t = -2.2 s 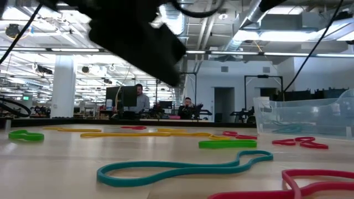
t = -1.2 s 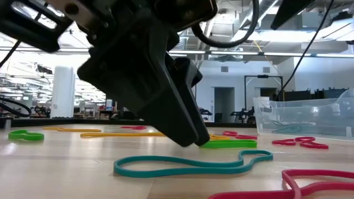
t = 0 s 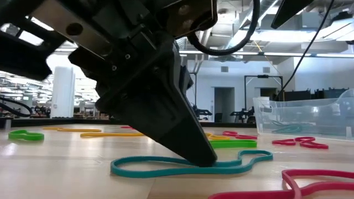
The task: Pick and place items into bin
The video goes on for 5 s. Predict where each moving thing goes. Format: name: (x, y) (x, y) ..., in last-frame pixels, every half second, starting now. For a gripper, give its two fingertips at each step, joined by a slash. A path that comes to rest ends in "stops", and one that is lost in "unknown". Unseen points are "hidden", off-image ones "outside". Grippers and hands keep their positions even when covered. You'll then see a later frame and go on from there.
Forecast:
teal rubber band: (192, 164) (237, 25) (259, 57) (264, 97) (275, 91) (269, 98) (281, 123) (284, 129) stops
red rubber band: (300, 143) (300, 143) (300, 143) (300, 143) (300, 143) (300, 143) (300, 143) (300, 143) (300, 143) (300, 142) (298, 134)
robot's left gripper: (185, 170)/(185, 170) (251, 15)/(251, 15) (273, 28)/(273, 28) (276, 68)/(276, 68) (274, 66)/(274, 66) (267, 77)/(267, 77) (269, 78)/(272, 78) (214, 10)/(215, 6) (168, 18)/(167, 14) (166, 25)/(166, 21) (167, 25)/(166, 21)
robot's right gripper: (276, 26)/(273, 28) (301, 0)/(296, 4) outside/(321, 2) outside/(311, 5) outside/(311, 3) outside/(311, 3) (311, 2)/(307, 8) outside/(286, 7) (282, 63)/(273, 71) (298, 121)/(289, 120) (308, 147)/(295, 144)

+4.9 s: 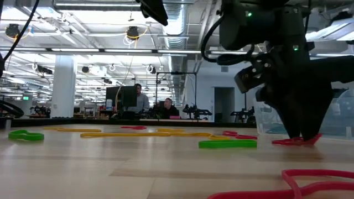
red rubber band: (298, 141) (299, 106) (300, 72) (313, 84) (314, 119) (319, 133) stops
red rubber band: (134, 128) (134, 128) (134, 128) (134, 128) (134, 128) (134, 128) (134, 128) (134, 128) (134, 128) (143, 120) (157, 106)
robot's left gripper: (166, 25)/(166, 21) (166, 25)/(165, 21) (166, 25)/(165, 21) (166, 25)/(165, 21) (167, 25)/(166, 21) (165, 28)/(165, 25) (125, 17)/(126, 16) (156, 50)/(158, 47) (153, 113)/(157, 113) (141, 122)/(147, 123) (139, 131)/(145, 132)
robot's right gripper: (309, 144)/(296, 141) (311, 140)/(309, 140) (314, 60)/(314, 60) (324, 80)/(324, 80) (317, 109)/(316, 109) (310, 101)/(308, 101) (288, 20)/(285, 23) (289, 37)/(286, 40) (284, 47)/(281, 50) (284, 49)/(281, 52) (283, 50)/(281, 53)

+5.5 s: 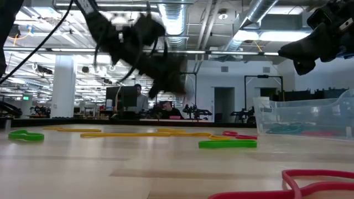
red rubber band: (171, 93) (265, 52) (302, 76) (307, 98) (306, 118) (306, 129) stops
red rubber band: (240, 135) (240, 135) (240, 135) (240, 135) (240, 135) (240, 135) (240, 135) (241, 134) (246, 130) (251, 125) (287, 91)
robot's left gripper: (192, 95)/(192, 95) (273, 37)/(273, 37) (310, 75)/(310, 75) (296, 86)/(299, 86) (263, 68)/(268, 64) (172, 7)/(174, 4) (209, 53)/(211, 45) (236, 122)/(240, 122) (247, 135)/(253, 136) (251, 140)/(251, 141) (308, 47)/(308, 47)
robot's right gripper: (281, 51)/(278, 53) (271, 52)/(271, 54) (272, 46)/(272, 48) (273, 46)/(272, 48) (274, 43)/(273, 45) (280, 38)/(278, 40) (280, 38)/(278, 41) (280, 39)/(278, 42) (280, 40)/(278, 42) (280, 41)/(278, 43) (278, 34)/(277, 37)

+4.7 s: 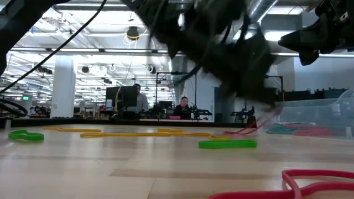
red rubber band: (253, 124) (289, 98) (293, 103) (296, 97) (300, 103) (305, 108) (309, 119) stops
robot's left gripper: (281, 105)/(281, 105) (300, 53)/(300, 53) (315, 68)/(315, 68) (302, 68)/(302, 68) (308, 73)/(308, 73) (312, 82)/(313, 82) (281, 90)/(287, 90) outside (153, 11)/(153, 8) (146, 56)/(146, 53) (147, 49)/(147, 44)
robot's right gripper: (280, 40)/(278, 43) (278, 34)/(277, 37) (278, 30)/(277, 33) (278, 30)/(277, 33) (278, 32)/(277, 35) (278, 31)/(277, 34) (278, 32)/(277, 36) (279, 37)/(278, 39) outside (276, 0)/(270, 5) (328, 57)/(314, 65)

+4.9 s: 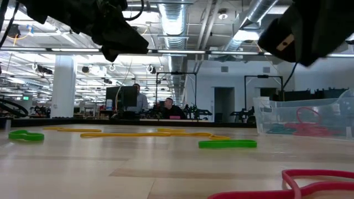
red rubber band: (296, 187) (296, 187) (299, 185) (298, 187) (298, 187) (298, 187) (294, 163) (288, 122) (282, 81) (295, 77) (321, 96)
robot's left gripper: (147, 50)/(147, 45) (145, 45)/(144, 39) (141, 41)/(139, 35) (139, 42)/(137, 35) (138, 44)/(135, 38) (138, 45)/(135, 39) (137, 47)/(134, 41) (136, 48)/(133, 43) (136, 49)/(133, 43) (135, 50)/(132, 44) (132, 49)/(127, 42)
robot's right gripper: (314, 55)/(303, 62) outside outside outside outside outside (351, 189)/(334, 179) (336, 144)/(336, 144) (284, 7)/(284, 7) (324, 43)/(324, 43) (327, 66)/(327, 66)

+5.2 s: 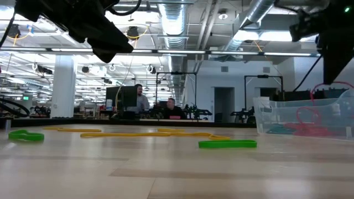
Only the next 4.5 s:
red rubber band: (331, 104) (329, 120) (327, 132) stops
yellow rubber band: (195, 135) (195, 135) (195, 135) (196, 136) (198, 136) (198, 136) (203, 125) (253, 93) (323, 83) (331, 116)
robot's left gripper: (131, 48)/(127, 42) (132, 49)/(128, 42) (130, 58)/(129, 51) (133, 59)/(132, 53) (133, 58)/(132, 53) (133, 59)/(131, 54) (133, 59)/(131, 53) (130, 64)/(128, 58) (130, 64)/(129, 59) (135, 56)/(134, 51)
robot's right gripper: (327, 84)/(327, 84) (308, 91)/(306, 90) (220, 47)/(221, 53) (196, 119)/(200, 118) (199, 134)/(201, 133) (201, 136)/(203, 136) (201, 132)/(201, 132) (265, 58)/(265, 58) (326, 41)/(326, 41) (352, 58)/(351, 58)

